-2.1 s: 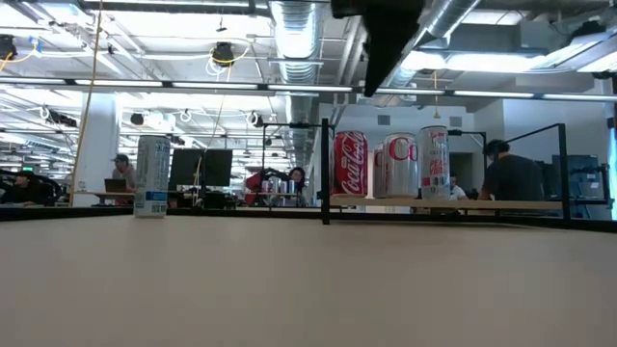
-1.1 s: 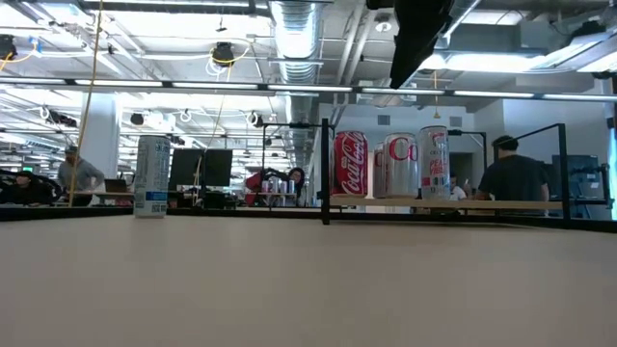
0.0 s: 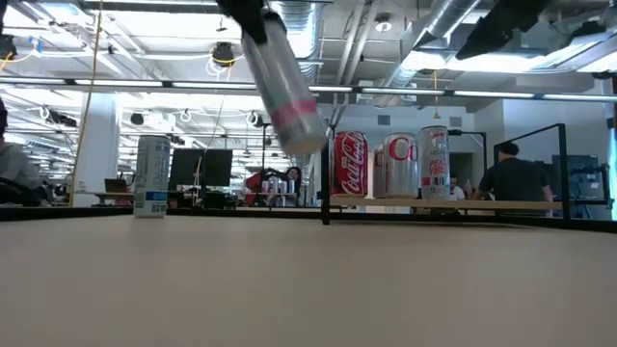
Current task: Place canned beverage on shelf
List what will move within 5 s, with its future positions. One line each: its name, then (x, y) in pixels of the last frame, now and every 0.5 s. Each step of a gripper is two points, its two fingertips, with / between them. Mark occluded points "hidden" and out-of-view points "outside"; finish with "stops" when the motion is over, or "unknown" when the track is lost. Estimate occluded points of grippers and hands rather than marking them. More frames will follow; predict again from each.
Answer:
pink Celsius Peach Vibe can: (283, 85) (295, 121) (306, 158) (304, 164) (298, 164) stops
robot's left gripper: (279, 64)/(268, 46) (322, 112)/(307, 100) (324, 126)/(300, 114) (305, 129)/(281, 117) (266, 125)/(248, 116) (235, 65)/(232, 65) (237, 88)/(239, 85) (231, 103)/(233, 103) stops
robot's right gripper: (466, 45)/(456, 61) (470, 44)/(459, 62) (469, 44)/(458, 62) (469, 44)/(457, 61) (469, 45)/(457, 61) (439, 32)/(422, 55) (353, 29)/(331, 48) (306, 51)/(280, 75) (290, 91)/(272, 110) (296, 90)/(275, 111) (304, 84)/(278, 105)

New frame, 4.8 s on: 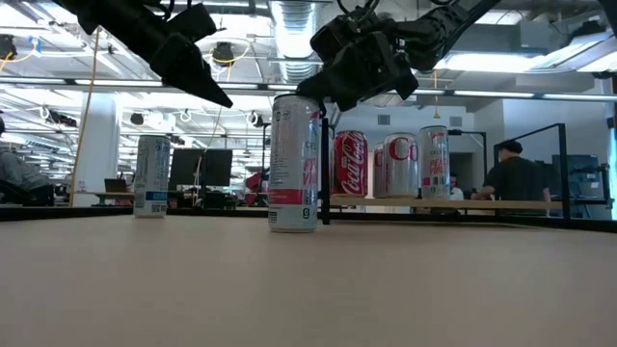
pink Celsius Peach Vibe can: (294, 164) (293, 163) (292, 163) (378, 101) (442, 98) (446, 145) (445, 157) (448, 158) stops
robot's left gripper: (232, 104)/(230, 103) (232, 104)/(230, 103) (232, 105)/(230, 102) (233, 104)/(231, 102) (240, 94)/(240, 90) (239, 95)/(240, 90) (236, 100)/(236, 96) stops
robot's right gripper: (298, 87)/(275, 108) (298, 98)/(274, 113) (292, 100)/(274, 116) (370, 14)/(350, 38) (434, 66)/(434, 72) (431, 109)/(435, 118) (428, 122)/(433, 131) (428, 123)/(435, 132) (425, 116)/(433, 125) (445, 83)/(446, 99) (475, 125)/(477, 131)

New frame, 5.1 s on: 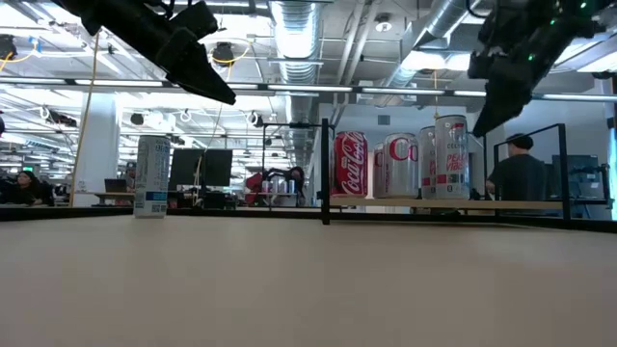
blue Celsius Arctic Vibe can: (151, 176) (151, 176) (151, 176) (151, 176) (151, 176) (152, 176) (191, 154) (273, 61) (302, 102) (307, 127) (295, 149)
robot's left gripper: (235, 101)/(235, 97) (234, 102)/(234, 99) (227, 103)/(232, 104) (162, 125)/(183, 129) (152, 139)/(173, 144) (152, 156)/(169, 163) (203, 138)/(201, 126) (284, 30)/(255, 26) (331, 76)/(290, 73) (342, 88)/(290, 84) (351, 90)/(280, 84)
robot's right gripper: (474, 134)/(476, 137) (465, 151)/(466, 151) (459, 122)/(459, 124) (454, 107)/(453, 108) (454, 107)/(453, 108) (453, 107)/(453, 108) (453, 106)/(453, 108) (451, 104)/(451, 106) (454, 100)/(453, 102) stops

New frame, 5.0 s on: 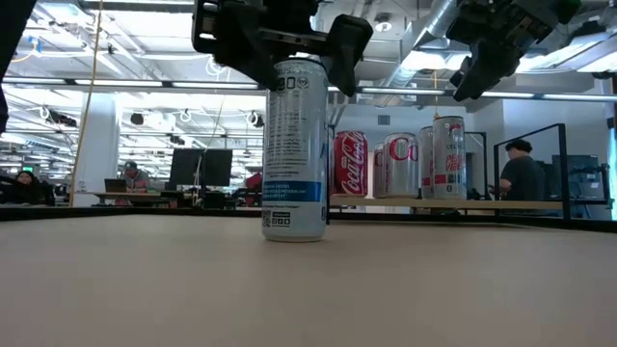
robot's left gripper: (351, 90)/(280, 84) (319, 92)/(256, 85) (198, 115)/(156, 89) (193, 100)/(173, 82) (194, 121)/(178, 113) stops
robot's right gripper: (455, 99)/(454, 101) (455, 99)/(454, 101) (439, 47)/(437, 49) outside outside/(277, 21) (292, 50)/(264, 75) (306, 44)/(276, 71) (302, 51)/(274, 74) (301, 57)/(274, 77) (298, 65)/(278, 87) (286, 78)/(284, 104)

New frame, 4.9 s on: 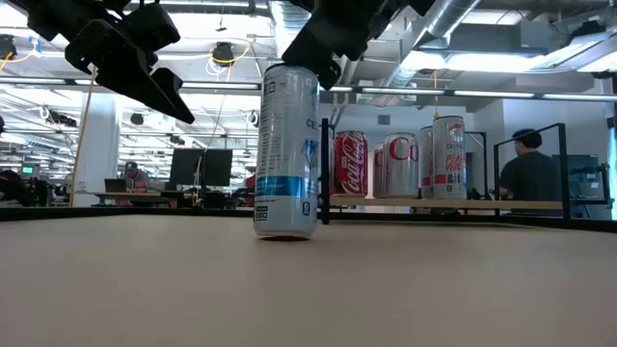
robot's right gripper: (289, 75)/(283, 100) (276, 81)/(290, 109) (269, 60)/(284, 94) outside/(259, 26) outside outside outside (282, 1)/(270, 40) (287, 14)/(266, 50) (281, 22)/(260, 58) (268, 48)/(252, 79)

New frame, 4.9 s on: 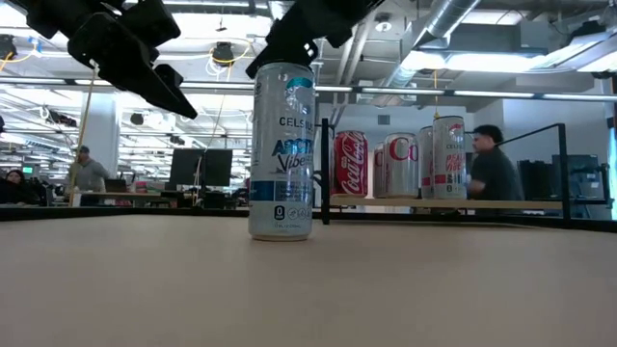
blue Celsius Arctic Vibe can: (282, 149) (282, 149) (282, 149) (297, 149) (379, 144) (462, 139) (503, 144) (500, 157) (502, 157) stops
robot's left gripper: (195, 115)/(178, 104) (195, 115)/(177, 104) (194, 115)/(176, 103) (193, 116)/(175, 104) (184, 127)/(169, 117) (211, 100)/(202, 92) stops
robot's right gripper: (268, 46)/(251, 77) (270, 71)/(259, 95) (270, 82)/(260, 106) (281, 89)/(273, 106) (410, 117)/(396, 125) (479, 95)/(477, 100) (487, 110)/(492, 109) (481, 133)/(489, 133) (481, 133)/(493, 130) (473, 110)/(485, 108) (499, 94)/(513, 100)

